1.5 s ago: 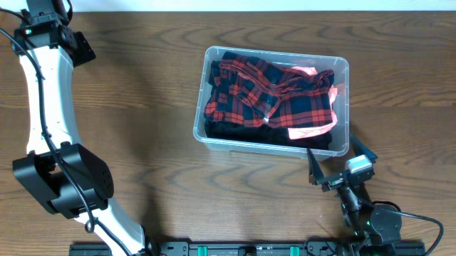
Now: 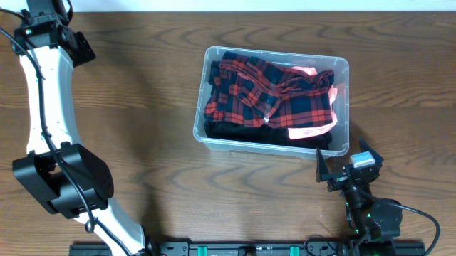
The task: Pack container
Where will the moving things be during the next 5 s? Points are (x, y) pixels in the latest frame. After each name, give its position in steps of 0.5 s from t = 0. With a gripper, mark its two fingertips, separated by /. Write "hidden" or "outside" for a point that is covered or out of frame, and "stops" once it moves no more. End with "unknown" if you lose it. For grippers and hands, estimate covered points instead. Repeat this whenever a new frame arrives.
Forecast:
robot's left gripper: (37, 67)/(76, 54) (37, 67)/(76, 54) (46, 61)/(85, 50) (68, 30)/(116, 21) (75, 27)/(127, 20) (88, 98)/(135, 93) (118, 130)/(158, 125) (140, 141)/(175, 140) (143, 148)/(177, 147) (143, 151)/(177, 150) (141, 147)/(176, 147)

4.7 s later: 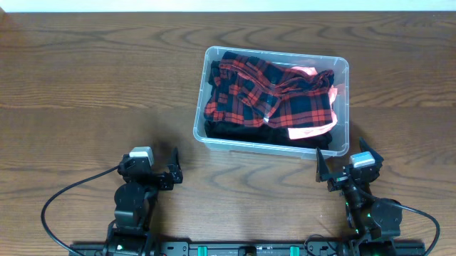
robot's left gripper: (142, 149)/(176, 149) (139, 145)/(174, 145) (136, 143)/(172, 144) (134, 142)/(172, 144) (125, 143)/(163, 142) stops

